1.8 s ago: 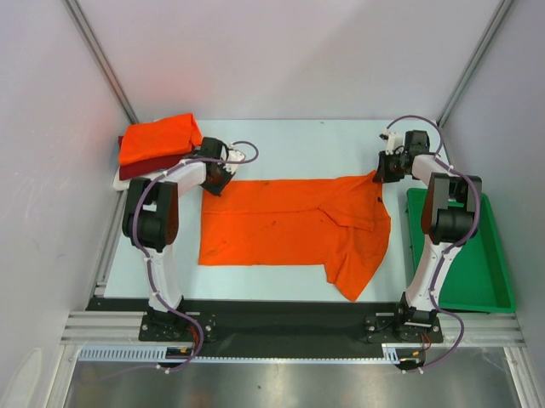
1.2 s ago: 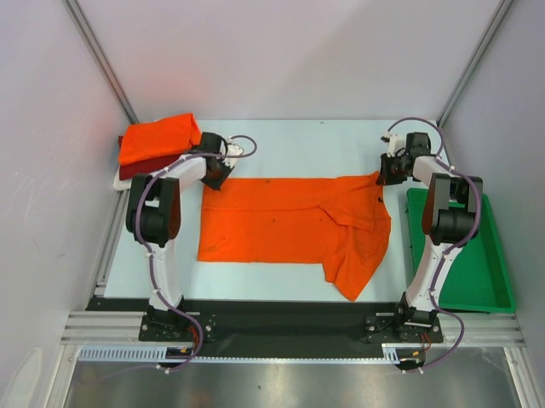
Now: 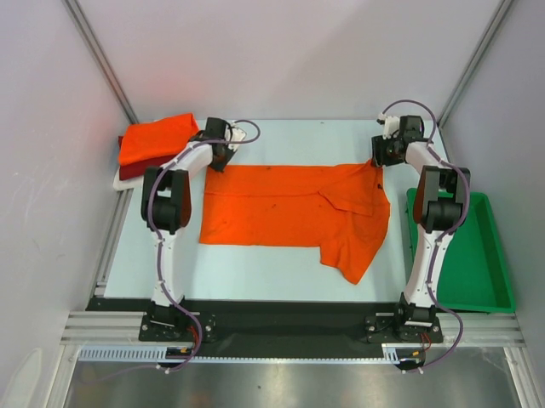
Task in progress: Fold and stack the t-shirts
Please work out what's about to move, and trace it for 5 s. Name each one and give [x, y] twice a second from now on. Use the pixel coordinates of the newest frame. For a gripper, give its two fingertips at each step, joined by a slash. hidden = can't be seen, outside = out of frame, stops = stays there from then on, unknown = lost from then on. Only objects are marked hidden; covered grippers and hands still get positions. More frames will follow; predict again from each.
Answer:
robot's left gripper: [218, 168]/[218, 168] [217, 173]/[218, 173] [217, 193]/[217, 193] stops
robot's right gripper: [373, 163]/[384, 161] [351, 154]/[362, 146] [328, 209]/[330, 206] [325, 214]/[326, 210] [333, 206]/[335, 202] [335, 197]/[337, 194] [325, 201]/[327, 198] [327, 213]/[329, 210] [334, 204]/[336, 201] [337, 199]/[340, 196] [337, 192]/[339, 189]

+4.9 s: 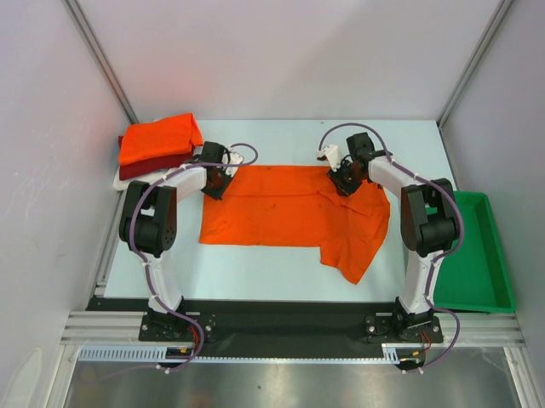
robot's right gripper: [339, 194]/[341, 191] [321, 202]/[323, 198] [329, 203]/[331, 200] [332, 201]/[335, 198] [335, 198]/[336, 197] [337, 195]/[337, 195] [331, 200]/[334, 196] [332, 199]/[333, 198] [334, 198]/[334, 198] [336, 187]/[336, 187] [339, 182]/[339, 182]

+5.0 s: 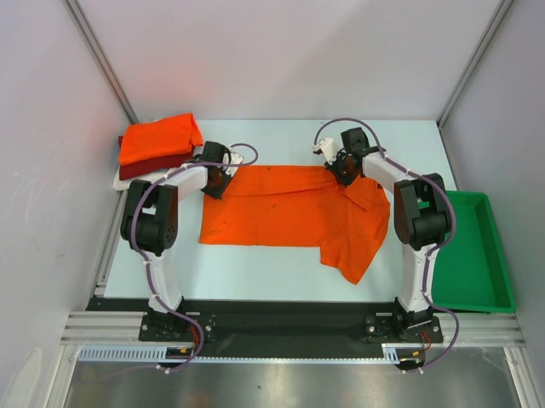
robot's right gripper: [339, 182]/[339, 182] [335, 180]/[338, 176] [329, 207]/[331, 204] [333, 202]/[335, 198] [337, 197]/[339, 193] [336, 197]/[336, 197] [332, 195]/[332, 195] [331, 203]/[331, 203] [351, 191]/[355, 186] [373, 205]/[379, 200] [364, 213]/[371, 208]

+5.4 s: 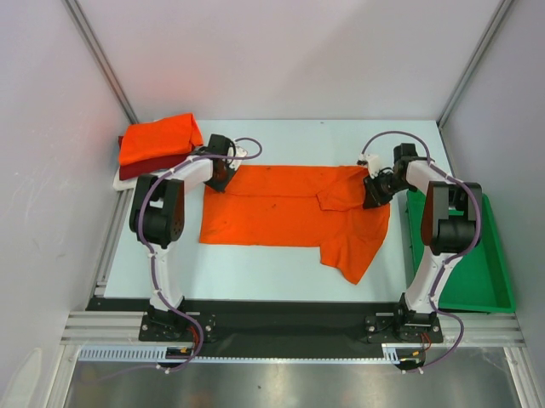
orange t-shirt: [301, 210] [301, 210] [301, 210] [301, 210] [302, 210] [302, 210] [302, 210] [302, 207] [302, 199] stops
robot's left gripper: [218, 190]/[218, 190] [218, 190]/[218, 190] [215, 186]/[215, 186] [213, 181]/[213, 181] [209, 194]/[209, 194] [210, 177]/[210, 177] [213, 180]/[213, 180] [212, 176]/[212, 176] [214, 163]/[214, 163] [217, 142]/[219, 143] [206, 198]/[215, 207]
robot's right gripper: [364, 207]/[365, 206] [365, 209]/[365, 209] [367, 191]/[372, 188] [369, 183]/[374, 181] [374, 175]/[378, 173] [378, 161]/[383, 159] [370, 167]/[375, 164] [375, 164]/[375, 164] [377, 158]/[377, 158] [386, 143]/[398, 137] [362, 223]/[368, 213]

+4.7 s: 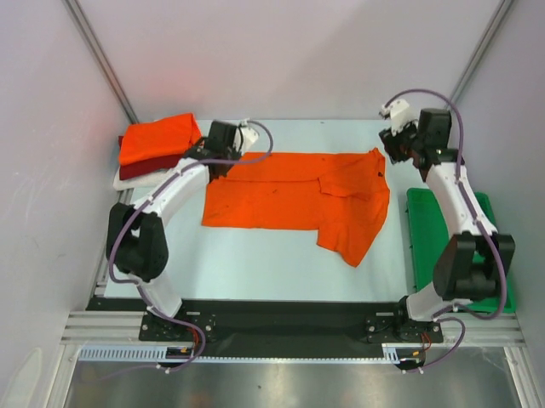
orange t-shirt: [302, 196] [302, 196] [302, 196] [302, 196] [302, 195] [301, 194] [300, 193] [296, 188] [298, 184] [299, 179] [298, 179]
robot's left gripper: [218, 162]/[220, 164] [202, 195]/[217, 208] [196, 198]/[216, 212] [191, 203]/[209, 214] [194, 224]/[208, 228] [203, 221]/[205, 222] [204, 221]/[204, 221] [203, 208]/[203, 208] [205, 200]/[205, 200] [207, 185]/[208, 185] [194, 171]/[207, 175]
robot's right gripper: [385, 150]/[396, 143] [352, 256]/[355, 243] [353, 276]/[353, 263] [352, 269]/[352, 260] [357, 264]/[357, 264] [360, 264]/[360, 264] [362, 235]/[362, 235] [368, 211]/[368, 211] [368, 177]/[368, 177] [361, 146]/[361, 146] [363, 142]/[373, 135]

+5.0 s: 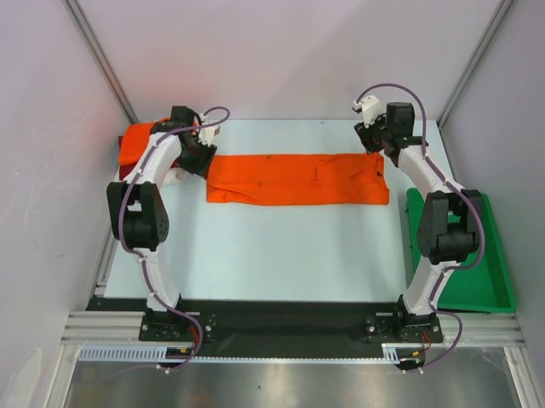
orange t-shirt: [298, 179] [298, 179] [298, 179] [298, 180] [298, 182] [298, 182] [298, 182] [297, 182] [293, 195] [289, 210] [285, 216]
robot's left gripper: [195, 174]/[207, 178] [207, 192]/[213, 194] [212, 200]/[212, 200] [209, 207]/[209, 207] [201, 210]/[208, 213] [207, 199]/[214, 205] [210, 207]/[216, 214] [212, 211]/[212, 212] [220, 249]/[220, 249] [226, 270]/[226, 270] [233, 282]/[233, 282]
robot's right gripper: [362, 143]/[371, 136] [346, 163]/[354, 156] [346, 169]/[354, 162] [349, 169]/[357, 162] [351, 165]/[359, 158] [358, 145]/[367, 138] [365, 159]/[375, 152] [366, 159]/[377, 151] [364, 149]/[375, 142] [346, 176]/[356, 170] [339, 181]/[349, 176]

